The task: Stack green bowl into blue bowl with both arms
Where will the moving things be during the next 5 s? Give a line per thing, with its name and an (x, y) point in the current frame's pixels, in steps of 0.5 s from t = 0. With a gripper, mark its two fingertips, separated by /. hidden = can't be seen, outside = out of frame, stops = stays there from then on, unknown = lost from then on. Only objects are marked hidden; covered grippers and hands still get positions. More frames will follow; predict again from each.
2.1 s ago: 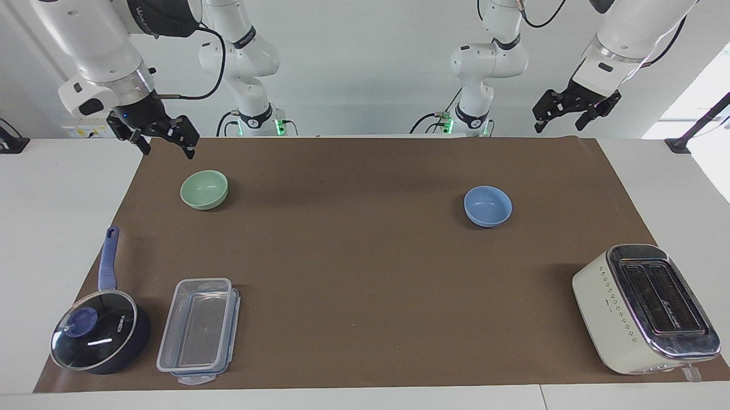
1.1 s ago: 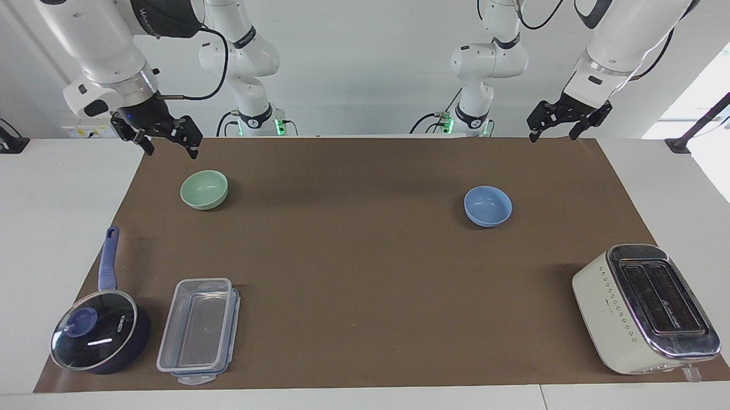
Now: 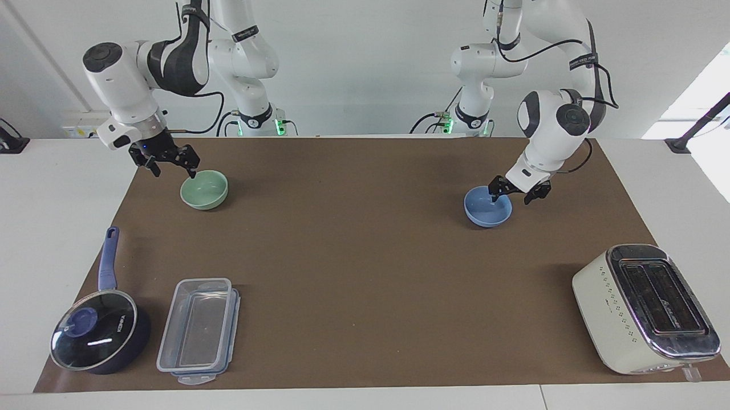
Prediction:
green bowl: (204, 189) (204, 189) (204, 189) (204, 189) (204, 189) (203, 188) (200, 184) (233, 180) (282, 177) (337, 177) (363, 186)
blue bowl: (488, 206) (488, 206) (488, 206) (477, 206) (394, 196) (373, 197) stops
robot's left gripper: (495, 199)/(525, 201) (494, 206)/(522, 208) (500, 209)/(509, 210) (500, 210)/(502, 210) (412, 197)/(414, 197) (393, 200)/(395, 200) (390, 204)/(392, 204) (380, 202)/(399, 204) (437, 200)/(466, 200) (515, 187)/(547, 184) (532, 150)/(569, 148)
robot's right gripper: (160, 175)/(193, 176) (163, 187)/(194, 187) (164, 195)/(193, 194) (177, 193)/(205, 190) (172, 194)/(200, 190) (184, 195)/(190, 194) (179, 190)/(180, 189) (206, 184)/(207, 183) (258, 180)/(260, 180) (317, 182)/(318, 182) (344, 193)/(345, 192)

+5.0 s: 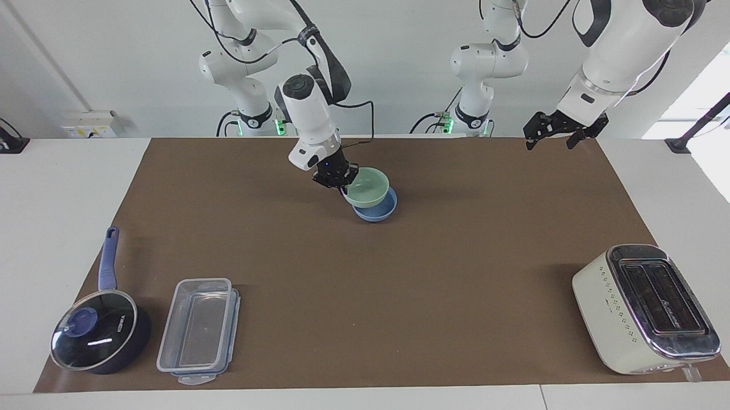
robot's right gripper: (344, 193)/(345, 193) (344, 195)/(346, 195) (351, 198)/(353, 197) (351, 198)/(354, 197) (343, 196)/(367, 191) (296, 185)/(327, 182) (229, 181)/(262, 183) (190, 171)/(226, 174) (177, 160)/(216, 163) (166, 156)/(207, 160) (165, 155)/(205, 159)

